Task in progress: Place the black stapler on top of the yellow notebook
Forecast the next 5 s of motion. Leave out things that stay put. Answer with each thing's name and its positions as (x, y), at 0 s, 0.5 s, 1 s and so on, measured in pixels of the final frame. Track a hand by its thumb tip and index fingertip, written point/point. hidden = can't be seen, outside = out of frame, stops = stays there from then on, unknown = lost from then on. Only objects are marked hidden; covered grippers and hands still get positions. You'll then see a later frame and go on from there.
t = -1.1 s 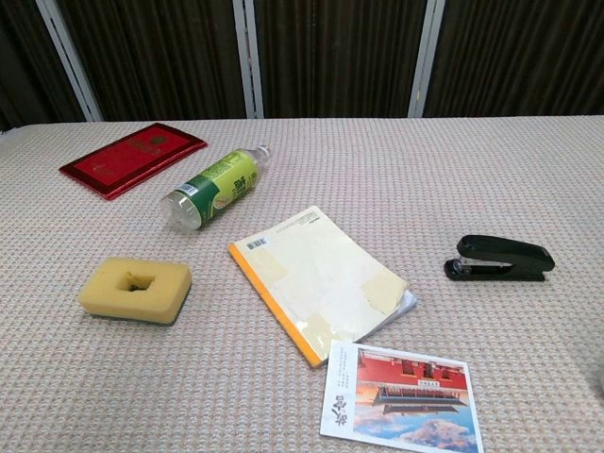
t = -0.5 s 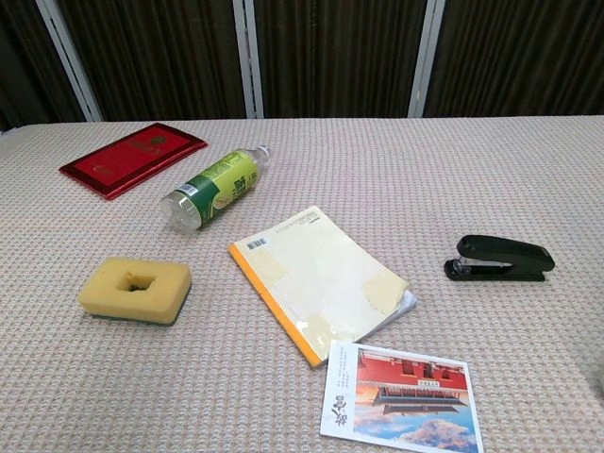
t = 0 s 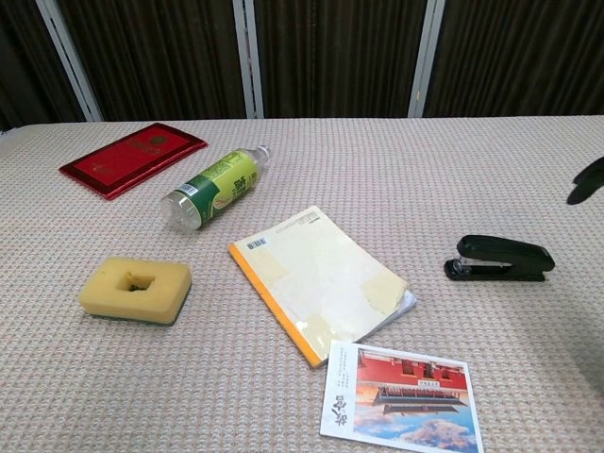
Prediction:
black stapler: (499, 259) (499, 259) (499, 259) (500, 259) (501, 257) (494, 240) (433, 236) (362, 255) (320, 265) (310, 267) (325, 264)
right robot hand: (602, 278)/(568, 202) (521, 287)/(493, 231) (513, 267)/(490, 220) (514, 269)/(499, 228) (503, 271)/(507, 240) (494, 255)/(500, 225) (432, 253)/(443, 219) (361, 273)/(372, 238) (319, 280)/(329, 247) (309, 281)/(319, 250) (324, 277)/(329, 246)

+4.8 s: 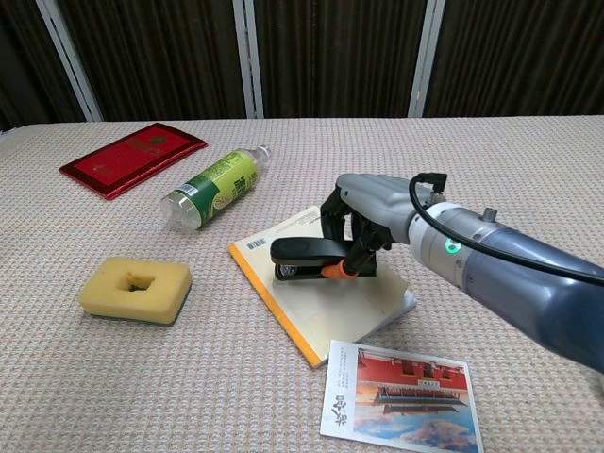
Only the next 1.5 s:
black stapler: (323, 259) (328, 273) stops
right robot hand: (322, 272)/(331, 242) (327, 285)/(326, 253) (343, 279)/(325, 200) (522, 228)/(488, 116)

